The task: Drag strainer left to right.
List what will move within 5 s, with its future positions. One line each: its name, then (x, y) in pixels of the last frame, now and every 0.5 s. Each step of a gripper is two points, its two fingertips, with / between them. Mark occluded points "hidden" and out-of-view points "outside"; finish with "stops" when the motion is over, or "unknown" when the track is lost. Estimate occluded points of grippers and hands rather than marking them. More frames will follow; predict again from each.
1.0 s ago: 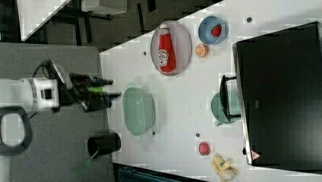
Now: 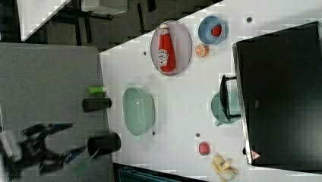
green oval strainer: (139, 111) (139, 111) (139, 111) (139, 111) (139, 111) (141, 111) (144, 111) (147, 111) (156, 110) (168, 109) (180, 108)
robot gripper: (73, 125)/(86, 147) (95, 120)/(101, 141) (116, 115)/(115, 135) (127, 110)/(127, 129) (137, 104)/(139, 124) (144, 101)/(146, 121) (148, 100)/(150, 121) (152, 100)/(153, 122) (162, 97)/(163, 119) (176, 96)/(177, 120) (191, 95)/(191, 120)

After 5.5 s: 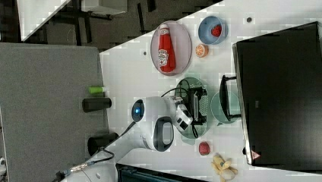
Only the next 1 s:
robot gripper: (207, 94)/(206, 121) (189, 96)/(191, 120) (179, 97)/(182, 120)

